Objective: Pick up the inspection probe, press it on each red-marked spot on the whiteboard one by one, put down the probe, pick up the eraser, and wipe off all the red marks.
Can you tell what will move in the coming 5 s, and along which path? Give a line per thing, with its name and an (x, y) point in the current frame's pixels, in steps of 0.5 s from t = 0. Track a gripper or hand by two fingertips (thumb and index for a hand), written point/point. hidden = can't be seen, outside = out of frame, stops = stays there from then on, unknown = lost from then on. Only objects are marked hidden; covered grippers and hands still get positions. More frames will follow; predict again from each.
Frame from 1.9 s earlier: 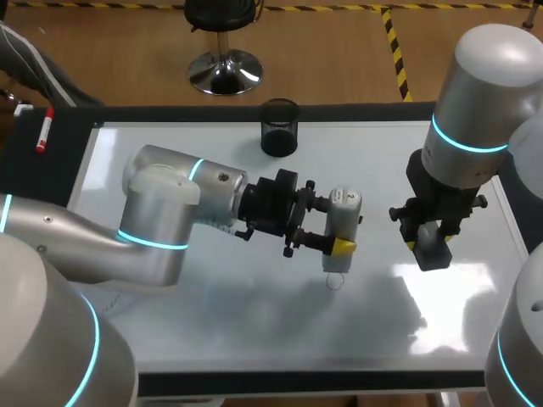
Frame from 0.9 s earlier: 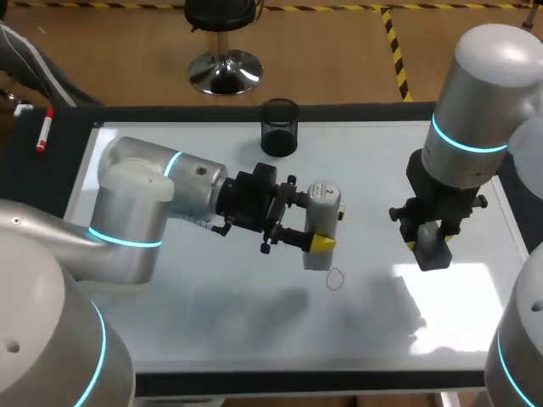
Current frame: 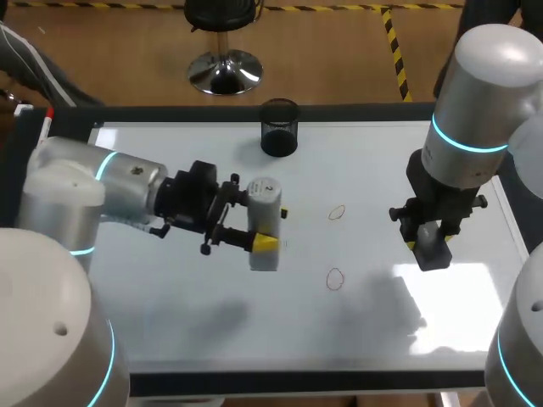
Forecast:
grey cylindrical inspection probe: (264, 225) (227, 236) (193, 249) (176, 252) stops
black whiteboard eraser: (429, 242) (429, 242) (429, 242) (429, 242) (429, 242) (428, 244) (414, 265) (394, 279) (363, 282) (335, 284) (317, 282)
robot's left gripper: (289, 214)/(282, 239) (252, 223)/(245, 249) (218, 236)/(211, 263) (200, 237)/(194, 265) stops
robot's right gripper: (411, 247)/(435, 243) (411, 247)/(435, 243) (411, 247)/(435, 243) (411, 247)/(435, 243) (411, 247)/(435, 243) (410, 248)/(434, 245) (402, 268)/(427, 265) (376, 284)/(403, 282) (349, 284)/(375, 283) (318, 284)/(344, 283) (302, 285)/(327, 284)

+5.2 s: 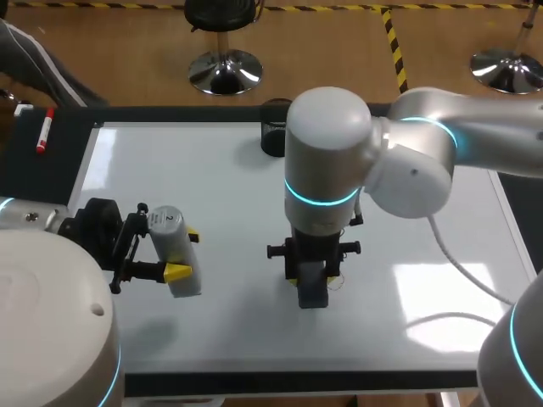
black whiteboard eraser: (312, 281) (301, 281) (298, 281) (313, 282) (327, 279) (341, 277) (335, 277) (321, 278) (329, 278) (352, 278) (377, 275)
robot's right gripper: (298, 283)/(323, 282) (286, 284)/(310, 283) (281, 284)/(305, 283) (302, 285)/(325, 285) (329, 278)/(353, 278) (339, 274)/(363, 275) (321, 279)/(345, 278) (304, 283)/(328, 282) (313, 283)/(337, 281) (337, 283)/(361, 282) (360, 283)/(384, 281)

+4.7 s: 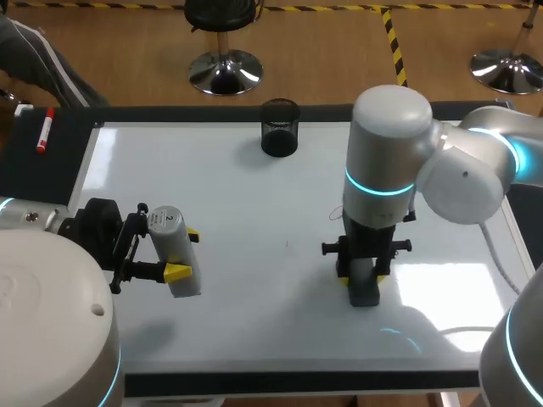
grey cylindrical inspection probe: (175, 252) (175, 252) (175, 252) (175, 252) (175, 252) (175, 252) (184, 244) (205, 221) (228, 202) (252, 187) (276, 179)
black whiteboard eraser: (362, 279) (386, 272) (407, 265) (422, 251) stops
human hand: outside outside outside outside outside outside (19, 19)/(11, 35) (28, 13)/(20, 29) outside outside outside
robot's left gripper: (199, 238)/(192, 265) (199, 238)/(192, 265) (199, 238)/(192, 265) (199, 238)/(192, 265) (199, 238)/(192, 265) (199, 238)/(192, 265) (206, 231)/(200, 258) (227, 209)/(221, 234) (252, 189)/(247, 212) (273, 173)/(268, 195) (296, 169)/(291, 190)
robot's right gripper: (347, 284)/(371, 283) (370, 277)/(393, 276) (390, 270)/(413, 267) (404, 256)/(427, 254) stops

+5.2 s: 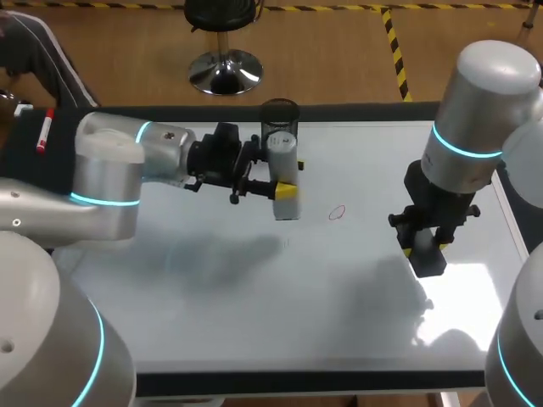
grey cylindrical inspection probe: (283, 176) (308, 171) (327, 171) (329, 176) (329, 180) (333, 181) (336, 180) (339, 181) stops
robot's left gripper: (304, 165)/(299, 186) (330, 161)/(324, 180) (347, 162)/(342, 181) (349, 165)/(345, 185) (348, 169)/(345, 188) (351, 172)/(348, 190) (353, 172)/(350, 190) (357, 175)/(354, 192) stops

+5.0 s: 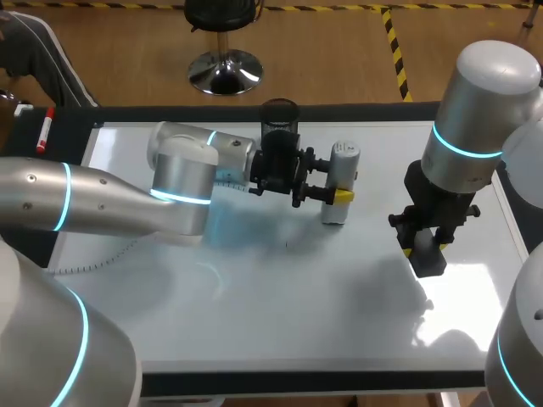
grey cylindrical inspection probe: (340, 182) (340, 182) (341, 182) (343, 179) (347, 170) (348, 162) (335, 156) (307, 151) (280, 153) (254, 156) (228, 159)
robot's left gripper: (357, 177)/(355, 194) (357, 177)/(355, 194) (358, 177)/(355, 194) (360, 173)/(357, 191) (368, 159)/(365, 177) (370, 155)/(366, 173) (354, 149)/(351, 167) (328, 143)/(323, 162) (297, 141)/(293, 161) (271, 142)/(267, 162) (248, 149)/(244, 170)

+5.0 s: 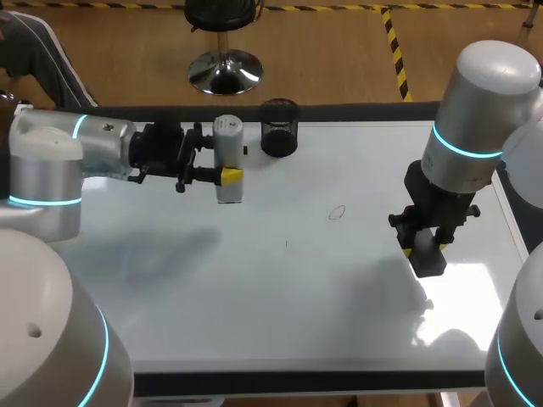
grey cylindrical inspection probe: (228, 159) (220, 162) (211, 166) stops
black whiteboard eraser: (425, 249) (425, 249) (426, 249) (412, 238) (395, 223) (366, 219) (338, 214) (325, 217) (312, 221) (308, 221) (316, 217)
robot's left gripper: (248, 149)/(244, 170) (229, 156)/(226, 177) stops
robot's right gripper: (407, 255)/(430, 252) (407, 255)/(430, 252) (407, 255)/(430, 252) (406, 244)/(429, 242) (379, 229)/(402, 227) (350, 224)/(373, 222) (323, 220)/(345, 218) (308, 220)/(330, 217) (297, 222)/(318, 220) (291, 228)/(312, 225) (300, 224)/(321, 222)

